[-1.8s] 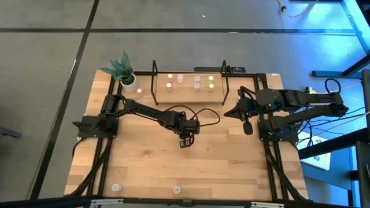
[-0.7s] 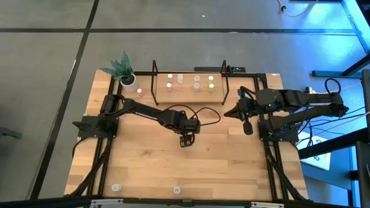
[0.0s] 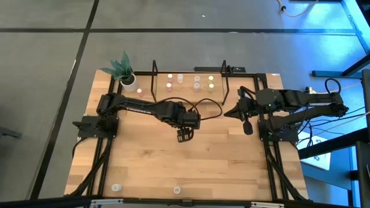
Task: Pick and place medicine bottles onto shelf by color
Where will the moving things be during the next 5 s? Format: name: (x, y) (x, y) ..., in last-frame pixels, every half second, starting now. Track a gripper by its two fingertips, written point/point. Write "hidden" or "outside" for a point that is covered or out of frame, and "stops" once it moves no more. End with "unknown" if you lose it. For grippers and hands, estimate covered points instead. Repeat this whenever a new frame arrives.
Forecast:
robot's left gripper: (184, 119)/(186, 128) (175, 108)/(179, 118) (168, 109)/(175, 118) (160, 111)/(167, 120) (155, 113)/(162, 123) (154, 115)/(160, 126) stops
robot's right gripper: (224, 115)/(224, 115) (224, 115)/(224, 115) (224, 115)/(224, 115) (212, 114)/(212, 114) (200, 113)/(200, 109) (196, 121)/(195, 112) (193, 134)/(188, 127) (189, 135)/(185, 127) stops

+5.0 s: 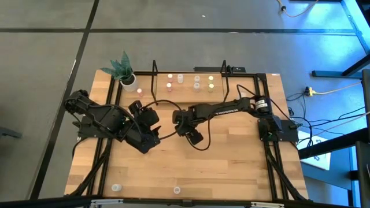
robot's left gripper: (154, 115)/(160, 126) (154, 115)/(160, 126) (154, 115)/(160, 126) (154, 115)/(160, 126) (154, 115)/(160, 126) (154, 114)/(160, 125) (155, 111)/(161, 122) (155, 110)/(162, 120) stops
robot's right gripper: (186, 135)/(182, 128) (186, 137)/(183, 131) (185, 135)/(184, 132) (186, 135)/(184, 132) (192, 121)/(191, 117) (201, 106)/(201, 102) (207, 97)/(208, 93) (208, 96)/(211, 93) (207, 96)/(210, 94) (208, 98)/(210, 94) (208, 100)/(208, 96)

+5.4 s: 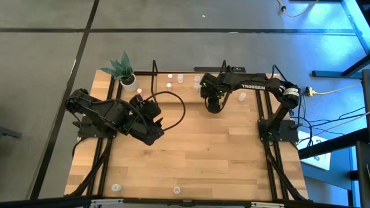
robot's left gripper: (155, 108)/(162, 118) (155, 108)/(162, 118) (155, 108)/(162, 118) (155, 108)/(162, 118) (155, 108)/(162, 118) (155, 108)/(162, 118) (155, 108)/(162, 118) (155, 108)/(162, 118) (155, 108)/(162, 118) (155, 110)/(161, 120) (150, 127)/(155, 138)
robot's right gripper: (209, 102)/(209, 98) (209, 100)/(209, 96) (210, 99)/(210, 95) (210, 99)/(210, 95) (210, 100)/(210, 94) (210, 99)/(211, 93) (210, 99)/(211, 93) (210, 97)/(211, 91) (204, 87)/(206, 81) (202, 96)/(202, 89) (214, 110)/(212, 102)

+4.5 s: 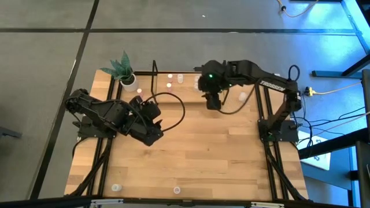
robot's left gripper: (155, 110)/(161, 120) (150, 127)/(155, 138) (135, 152)/(137, 164) (121, 171)/(122, 184) (115, 177)/(117, 190) (116, 181)/(118, 193) (114, 183)/(115, 195) (116, 182)/(117, 193) (119, 186)/(120, 197) (116, 186)/(117, 197) (116, 185)/(116, 196)
robot's right gripper: (202, 96)/(202, 89) (214, 110)/(212, 102) (219, 117)/(215, 109) (215, 115)/(212, 107) stops

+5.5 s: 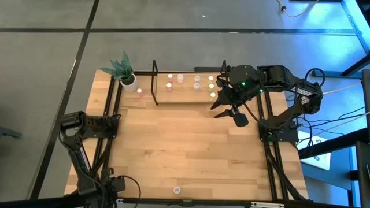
robot's left gripper: (116, 187)/(117, 193) (121, 184)/(122, 190) (133, 159)/(135, 164) (153, 130)/(155, 135) (170, 123)/(171, 128) (173, 121)/(173, 125) (176, 123)/(176, 128) (177, 126)/(178, 130) (177, 124)/(178, 131) (176, 123)/(177, 131) (176, 114)/(178, 122)
robot's right gripper: (215, 118)/(211, 110) (215, 118)/(211, 110) (213, 109)/(211, 101) (212, 100)/(212, 92) (212, 97)/(213, 89) (213, 88)/(215, 80) stops

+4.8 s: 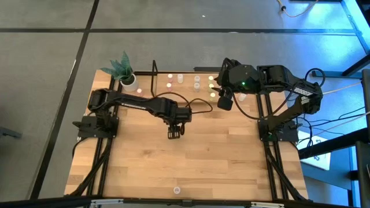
robot's left gripper: (176, 120)/(177, 128) (168, 106)/(172, 114) (156, 107)/(160, 116) (143, 108)/(146, 118) stops
robot's right gripper: (212, 88)/(214, 80) (212, 89)/(214, 80) (205, 87)/(207, 79) (192, 119)/(190, 111) (181, 122)/(181, 114) (179, 123)/(177, 116) (179, 123)/(177, 117) stops

